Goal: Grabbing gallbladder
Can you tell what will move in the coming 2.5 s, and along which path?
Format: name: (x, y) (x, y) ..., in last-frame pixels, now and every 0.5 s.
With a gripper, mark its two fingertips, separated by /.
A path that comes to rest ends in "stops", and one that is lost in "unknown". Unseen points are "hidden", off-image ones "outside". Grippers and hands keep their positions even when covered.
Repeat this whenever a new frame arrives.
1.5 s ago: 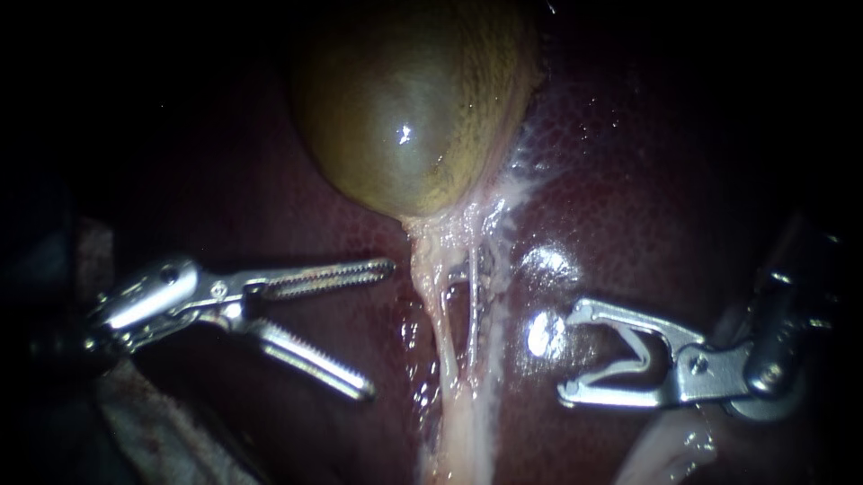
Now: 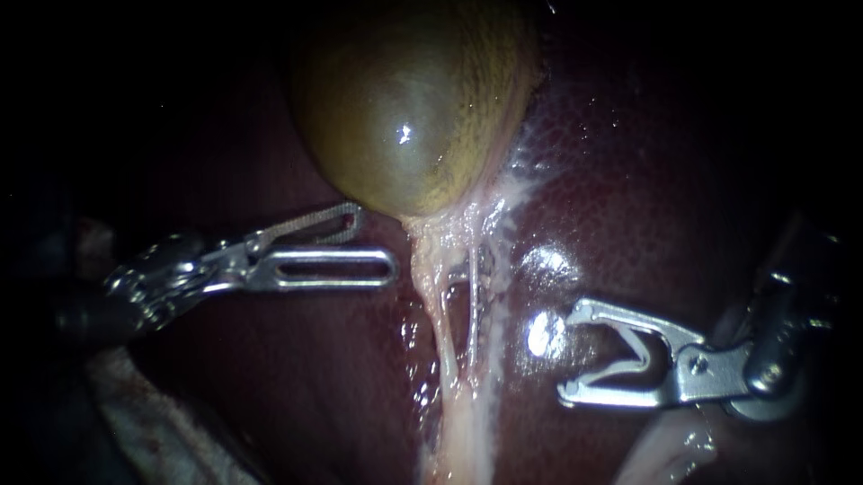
left gripper: (359, 214)/(394, 268) (407, 229)/(446, 276) (442, 236)/(467, 249) (449, 237)/(456, 240) stops

